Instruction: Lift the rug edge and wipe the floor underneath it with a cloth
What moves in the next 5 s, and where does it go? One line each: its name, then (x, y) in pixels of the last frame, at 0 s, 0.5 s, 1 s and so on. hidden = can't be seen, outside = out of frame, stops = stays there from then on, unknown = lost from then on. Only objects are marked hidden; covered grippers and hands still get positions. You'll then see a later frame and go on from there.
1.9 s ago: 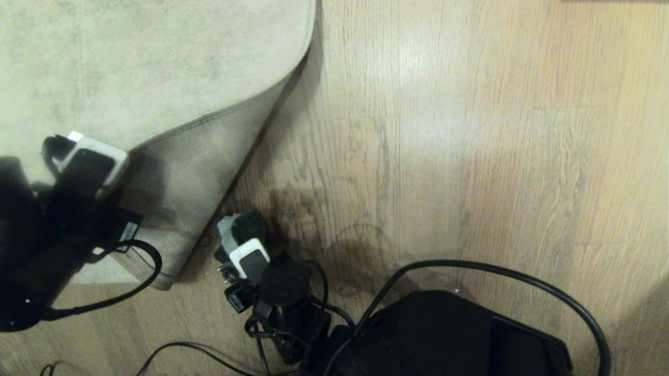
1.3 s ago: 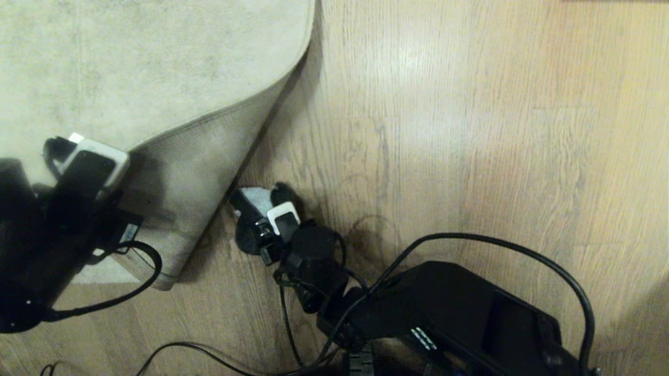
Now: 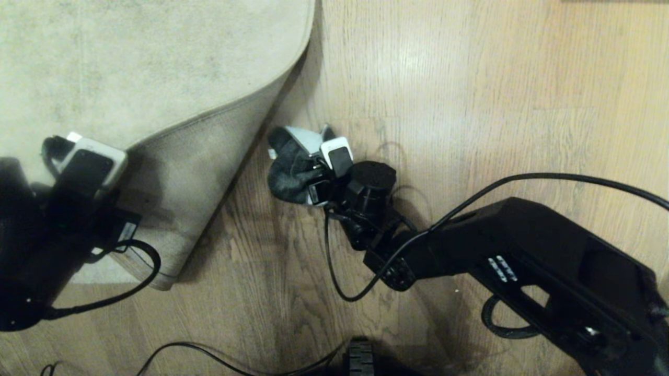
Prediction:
dark and light grey cloth: (300, 165) (299, 170) (288, 199) (276, 229) (275, 247) (297, 246) (319, 245) (330, 242) (302, 235) (268, 236) (257, 242)
robot's right gripper: (330, 159) (315, 167) (291, 193) (284, 243) (274, 271) (306, 269) (346, 254) (349, 245) (306, 240) (266, 247) (255, 254)

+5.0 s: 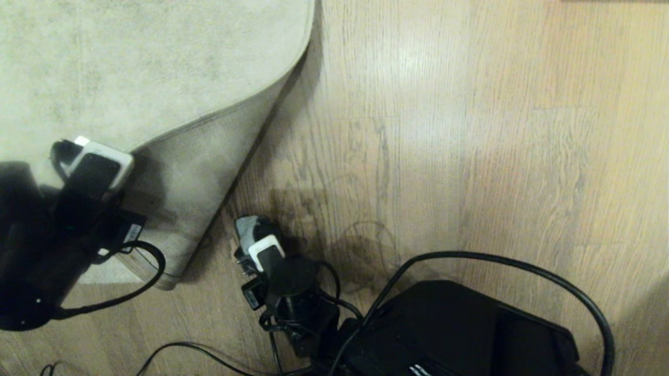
dark and light grey cloth: (257, 242) (261, 242) (270, 244) (282, 247) (294, 245) (309, 235) (322, 216) (346, 191) (403, 160) (465, 136) (549, 141)
robot's right gripper: (255, 254) (264, 256) (279, 258) (297, 257) (312, 251) (333, 233) (344, 214) (372, 190) (433, 160) (495, 137) (588, 127)

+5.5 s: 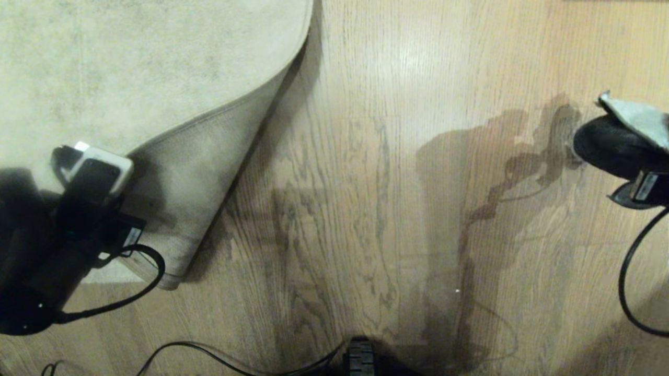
dark and light grey cloth: (627, 146) (635, 180) (637, 211) (637, 248) (639, 300) (631, 329) (626, 336) stops
robot's left gripper: (108, 208) (109, 209) (111, 210) (113, 211) (112, 214) (111, 213) (112, 212) (112, 212) (110, 214) (119, 213) (121, 215)

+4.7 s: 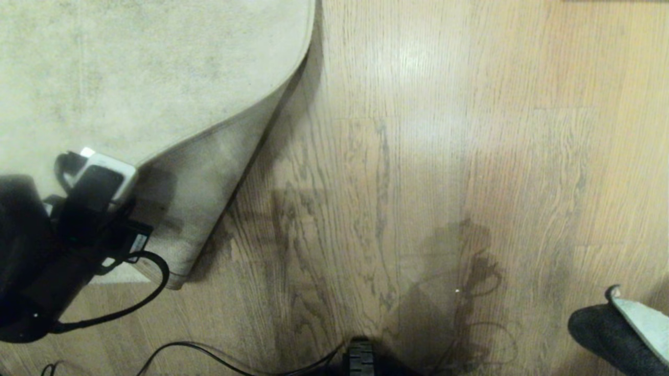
light grey rug: (142, 123) (144, 124) (146, 125) (154, 132) (162, 140) stops
robot's left gripper: (120, 213) (122, 215) (129, 207) (136, 184) (130, 192) (178, 267) (204, 311) (246, 311) (294, 267) (303, 261) (295, 274)

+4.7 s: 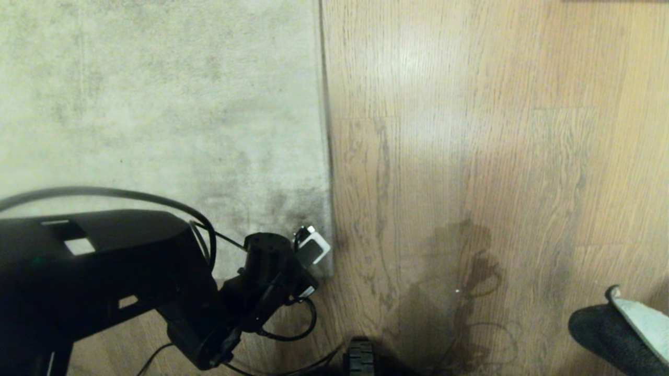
robot's left gripper: (299, 268) (292, 271) (286, 262) (286, 253) (273, 239) (235, 250) (192, 292) (145, 342) outside outside outside

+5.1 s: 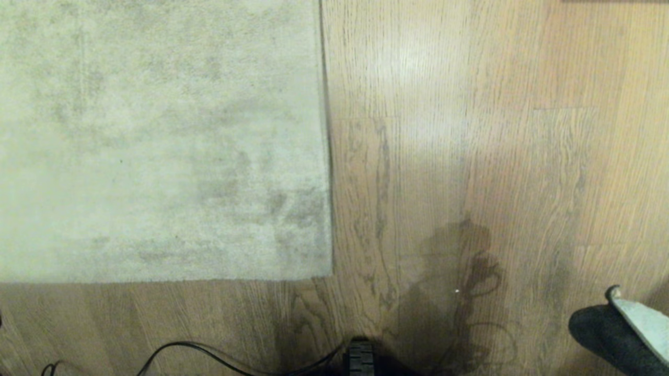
light grey rug: (162, 140) (162, 140) (162, 140) (162, 140) (162, 140) (162, 140) (162, 140) (159, 142) (139, 141) (123, 142) (118, 142)

